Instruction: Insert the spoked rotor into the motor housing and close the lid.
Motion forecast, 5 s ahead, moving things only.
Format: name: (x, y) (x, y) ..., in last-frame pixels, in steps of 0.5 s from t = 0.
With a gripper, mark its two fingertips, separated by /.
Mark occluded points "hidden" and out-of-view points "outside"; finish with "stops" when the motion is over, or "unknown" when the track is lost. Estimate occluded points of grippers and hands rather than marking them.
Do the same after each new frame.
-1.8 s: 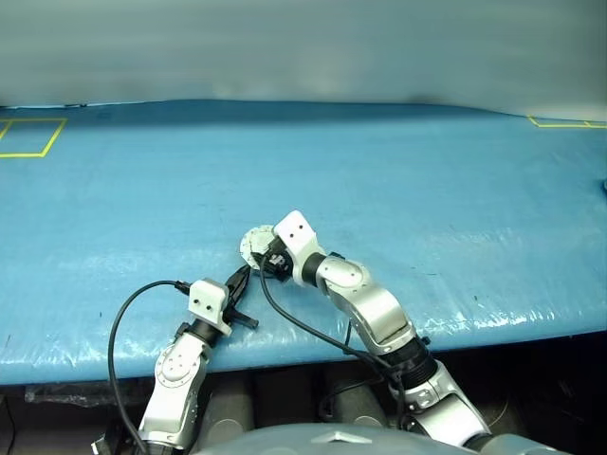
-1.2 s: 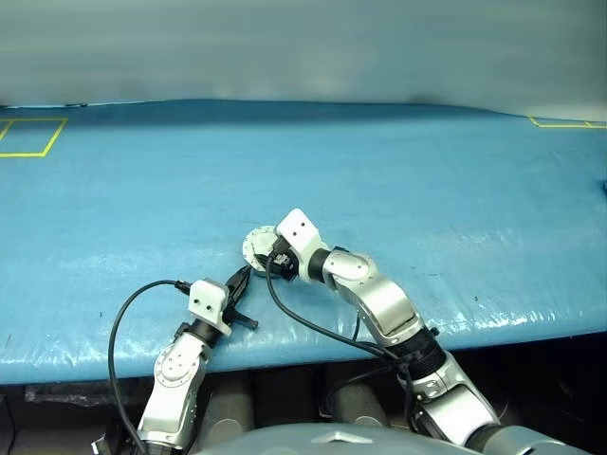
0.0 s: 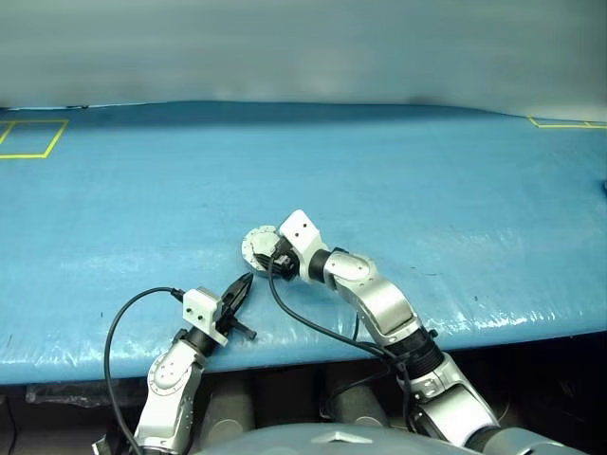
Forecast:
round silver motor housing with lid: (265, 250) (265, 250) (265, 250) (266, 251) (267, 251) (269, 251) (271, 252) stops
left gripper: (249, 273)/(253, 275) (249, 273)/(253, 275) (249, 274)/(253, 276) (244, 257)/(248, 259) (236, 228)/(239, 231) (252, 231)/(252, 234) (255, 239)/(255, 243) stops
right gripper: (253, 254)/(256, 251) (253, 255)/(256, 252) (253, 256)/(256, 253) (254, 253)/(257, 251) (256, 254)/(259, 251) (256, 254)/(259, 251) (260, 257)/(268, 250) (272, 270)/(299, 248) (274, 265)/(294, 257) (276, 259)/(289, 265) (284, 252)/(290, 268)

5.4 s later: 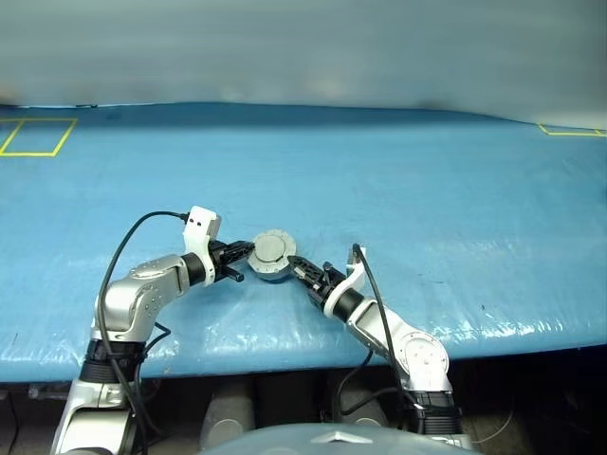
round silver motor housing with lid: (272, 254) (274, 254) (274, 254) (274, 254) (289, 240) (276, 213) (255, 228) (252, 235) (244, 222) (253, 185) (243, 176)
left gripper: (254, 244)/(254, 247) (256, 245)/(255, 247) (256, 245)/(255, 248) (255, 246)/(254, 249) (246, 226)/(243, 231) (257, 231)/(258, 257) (246, 215)/(254, 249) (254, 223)/(258, 255) (250, 212)/(251, 235) (260, 175)/(260, 193) (251, 164)/(251, 182)
right gripper: (287, 257)/(291, 270) (281, 257)/(287, 271) (284, 258)/(288, 271) (285, 257)/(288, 271) (301, 245)/(305, 259) (289, 222)/(294, 241) (269, 235)/(276, 251) (266, 241)/(273, 257) (266, 253)/(291, 253) (291, 255)/(327, 244) (297, 259)/(333, 246)

